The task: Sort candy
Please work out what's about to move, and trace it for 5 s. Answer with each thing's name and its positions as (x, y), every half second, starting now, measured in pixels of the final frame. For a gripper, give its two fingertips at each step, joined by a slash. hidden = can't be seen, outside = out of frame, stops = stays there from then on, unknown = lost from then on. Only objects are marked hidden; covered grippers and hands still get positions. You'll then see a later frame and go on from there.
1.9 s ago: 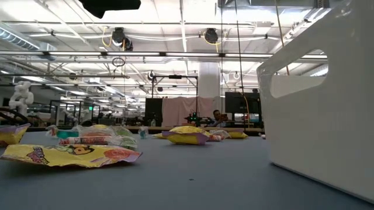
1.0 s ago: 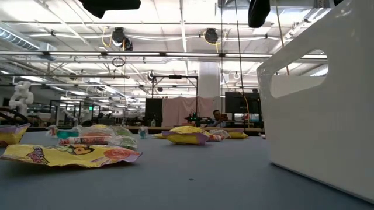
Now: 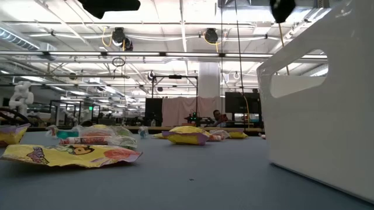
robot's left gripper: (138, 4)/outside (138, 5)/outside (136, 11)/outside (131, 22)/(123, 10) (128, 29)/(119, 17) (95, 84)/(89, 79) (97, 107)/(94, 109) (95, 138)/(98, 144) (97, 134)/(99, 142) (97, 134)/(100, 140) (90, 144)/(91, 149)
robot's right gripper: outside (305, 34)/(304, 37) (320, 82)/(320, 83) (327, 108)/(327, 108) (331, 110)/(331, 111) (300, 41)/(300, 49) (283, 11)/(280, 22) (281, 24)/(278, 33) (280, 21)/(278, 31) stops

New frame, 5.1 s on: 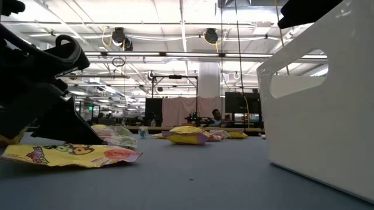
red and white candy roll: (87, 141) (98, 129) (125, 69) (139, 30) (140, 24) (140, 24) (140, 23) (143, 16) hidden hidden hidden
robot's left gripper: (90, 146)/(90, 150) (97, 133)/(97, 136) (127, 66)/(128, 65) (145, 24)/(144, 21) (145, 24)/(143, 20) (145, 24)/(144, 20) (145, 23)/(144, 19) (147, 10)/outside outside outside outside
robot's right gripper: (280, 18)/(277, 29) (272, 5)/(270, 18) outside/(224, 4) (168, 8)/(180, 24) (156, 24)/(163, 35) (156, 24)/(159, 31) (156, 25)/(157, 27) (157, 21)/(158, 24) outside outside outside

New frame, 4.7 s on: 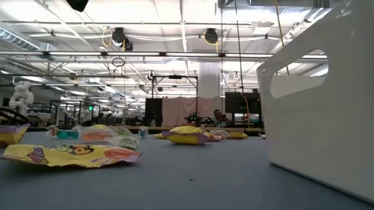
robot's left gripper: outside outside outside outside outside outside outside outside outside outside (136, 2)/outside
robot's right gripper: outside outside outside outside outside outside outside outside outside (292, 6)/(292, 9) (333, 65)/(333, 67)

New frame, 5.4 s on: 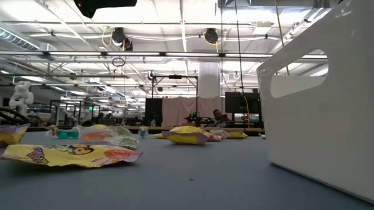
red and white candy roll: (207, 138) (207, 138) (207, 138) (207, 138) (207, 138) (207, 138) (207, 138) (207, 138) (208, 138) (207, 126) (193, 91)
robot's left gripper: (136, 1)/outside (136, 1)/outside (140, 12)/outside (148, 21)/(147, 8) (151, 25)/(151, 12) (151, 27)/(152, 15) (150, 42)/(151, 35) (154, 44)/(156, 42) (156, 47)/(158, 44) (154, 49)/(157, 45) (152, 46)/(154, 40)
robot's right gripper: (338, 88)/(338, 88) (340, 110)/(340, 110) (349, 114)/(349, 113) (316, 64)/(316, 70) (246, 31)/(247, 39) (214, 79)/(214, 81) (203, 122)/(201, 121) (207, 128)/(205, 126) (211, 146)/(209, 144) (210, 139)/(210, 139) (195, 90)/(195, 90)

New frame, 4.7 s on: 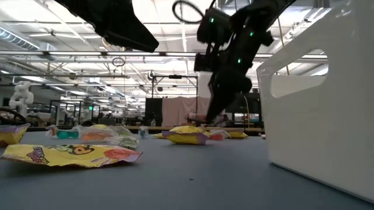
red and white candy roll: (205, 118) (184, 72) (176, 53) (177, 51) (171, 38) (165, 20) hidden hidden hidden hidden hidden
robot's left gripper: (154, 49)/(157, 44) (152, 46)/(153, 41) (172, 46)/(173, 44) (173, 44)/(173, 42) (173, 43)/(173, 43) (163, 15)/(162, 12) outside outside outside outside outside
robot's right gripper: (207, 121)/(207, 120) (186, 75)/(186, 75) (174, 58)/(174, 59) (175, 55)/(176, 56) (175, 55)/(177, 58) (175, 49)/(179, 56) (177, 50)/(181, 55) (176, 50)/(181, 55) (177, 51)/(181, 55) (178, 52)/(183, 55) (158, 15)/(165, 24)

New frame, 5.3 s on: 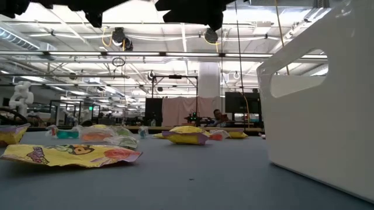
red and white candy roll: hidden hidden hidden (150, 19) (156, 22) (201, 10) hidden hidden hidden hidden hidden
robot's left gripper: outside (150, 15)/(149, 11) (156, 18)/(155, 15) (157, 20)/(156, 17) (157, 21)/(154, 8) (145, 6)/outside (145, 11)/outside (143, 22)/(134, 4) (143, 24)/(133, 6) (143, 23)/(132, 4) (140, 21)/outside
robot's right gripper: (157, 13)/(163, 23) (156, 31)/(163, 38) (158, 34)/(162, 38) (159, 36)/(160, 37) (161, 38)/(162, 40) (201, 24)/(201, 26) (293, 41)/(292, 43) (311, 58)/(310, 58) (336, 95)/(334, 94) (348, 114)/(345, 113) (358, 114)/(353, 112)

